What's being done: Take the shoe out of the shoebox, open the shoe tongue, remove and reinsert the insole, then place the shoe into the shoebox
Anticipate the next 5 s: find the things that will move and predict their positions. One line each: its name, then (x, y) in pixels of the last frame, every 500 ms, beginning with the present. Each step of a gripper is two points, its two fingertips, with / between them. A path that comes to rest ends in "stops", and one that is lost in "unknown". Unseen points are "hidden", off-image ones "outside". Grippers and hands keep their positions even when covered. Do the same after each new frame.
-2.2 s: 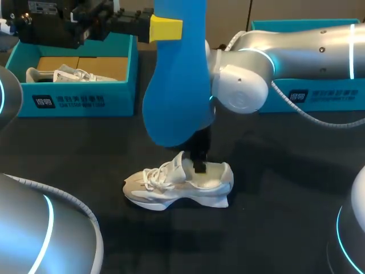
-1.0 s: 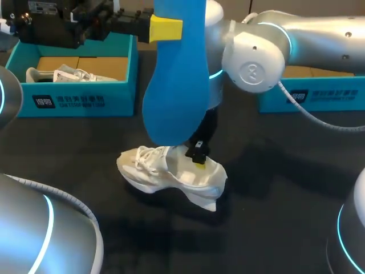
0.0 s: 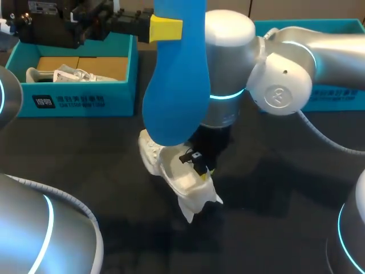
white sneaker: (180, 173) (188, 173) (196, 174) (202, 176) (204, 178) stops
robot's right gripper: (203, 179)/(204, 178) (207, 184)/(208, 183) (214, 187)/(215, 187) (217, 191)/(219, 191) (218, 195)/(219, 195) (215, 194)/(226, 195) (197, 182)/(227, 183) (209, 175)/(239, 175) (215, 154)/(239, 160) (237, 148)/(254, 160) (240, 137)/(252, 154)

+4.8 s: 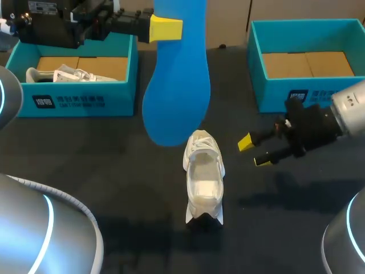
black and blue insole: (179, 66) (179, 66) (179, 66) (179, 66) (175, 49) (171, 38) (168, 42) (170, 50) (172, 59) (173, 72) (173, 84)
robot's left gripper: (181, 30)/(181, 31) (181, 30)/(181, 31) (181, 30)/(181, 31) (181, 30)/(181, 31) (175, 22)/(174, 23) (168, 24)/(168, 27) (164, 38)/(164, 41) (164, 42)/(164, 45) (171, 66)/(171, 68) (171, 73)/(171, 75) (171, 90)/(171, 91)
robot's right gripper: (240, 149)/(255, 162) (243, 127)/(251, 146) (246, 123)/(252, 142) stops

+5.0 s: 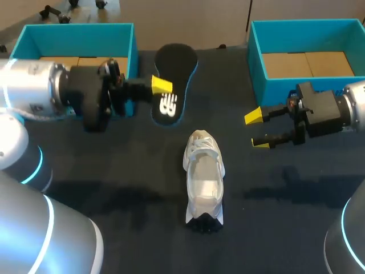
black and blue insole: (173, 84) (177, 92) (180, 101) (183, 108) (186, 109) (186, 109) (186, 109) (188, 110) stops
robot's left gripper: (171, 90)/(171, 91) (176, 105)/(176, 107) (177, 107)/(177, 108) (182, 121)/(182, 121) (186, 118)/(186, 119) (185, 118)/(185, 119) (185, 118)/(185, 119) (188, 119)/(188, 120) (191, 121)/(191, 122) stops
robot's right gripper: (245, 122)/(252, 142) (245, 122)/(252, 142) (245, 122)/(252, 142) (245, 122)/(252, 142) (245, 122)/(252, 142) (232, 110)/(239, 131) (216, 93)/(224, 116) (209, 89)/(217, 113) (204, 90)/(212, 111) (198, 95)/(203, 109) (192, 96)/(197, 107)

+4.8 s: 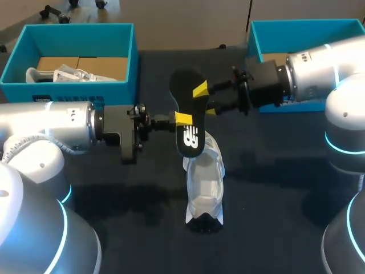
robot's left gripper: (191, 121)/(191, 122) (191, 121)/(191, 122) (191, 121)/(191, 122) (191, 121)/(191, 122) (191, 121)/(191, 122) (191, 120)/(191, 124) (171, 111)/(166, 131) (147, 92)/(133, 115) (146, 86)/(128, 108) (158, 64)/(133, 84) (175, 44)/(144, 62)
robot's right gripper: (193, 96)/(198, 108) (193, 98)/(198, 108) (196, 100)/(199, 106) (195, 101)/(197, 106) (193, 99)/(194, 101) (193, 101)/(194, 102) (194, 107)/(195, 108) (195, 111)/(195, 112) stops

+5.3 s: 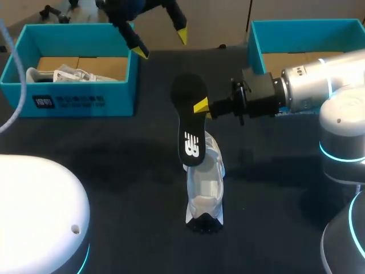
robot's left gripper: (184, 42)/(149, 55) (201, 45)/(163, 51) (215, 48)/(176, 50) (215, 46)/(176, 51) (195, 47)/(157, 59) (172, 56)/(139, 74) (160, 59)/(136, 84) (153, 66)/(134, 92) (148, 79)/(139, 106) (154, 85)/(149, 113) (157, 85)/(154, 114)

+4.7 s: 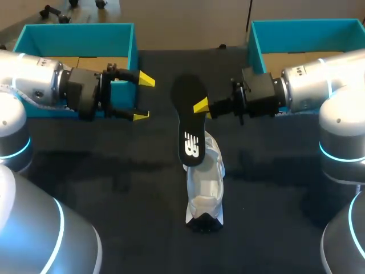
black and blue insole: (190, 119) (187, 119) (185, 119) (185, 119) (185, 119) (185, 119) (183, 119) (173, 121) (161, 130) (158, 136) (157, 158)
robot's left gripper: (154, 86)/(148, 113) (162, 86)/(160, 115) (174, 89)/(173, 118) (182, 96)/(181, 110) (186, 99)/(185, 107) (187, 100)/(186, 106) (187, 103)/(187, 105) (175, 106)/(175, 108) (165, 114)/(165, 116) (163, 119)/(163, 121) (163, 146)/(163, 148)
robot's right gripper: (194, 111)/(195, 112) (192, 110)/(192, 111) (189, 111)/(189, 112) (189, 111)/(189, 112) (189, 111)/(189, 112) (189, 111)/(190, 112) (190, 110)/(191, 112) (201, 110)/(205, 126) (214, 111)/(223, 124) (216, 117)/(228, 125) (241, 150)/(252, 140)

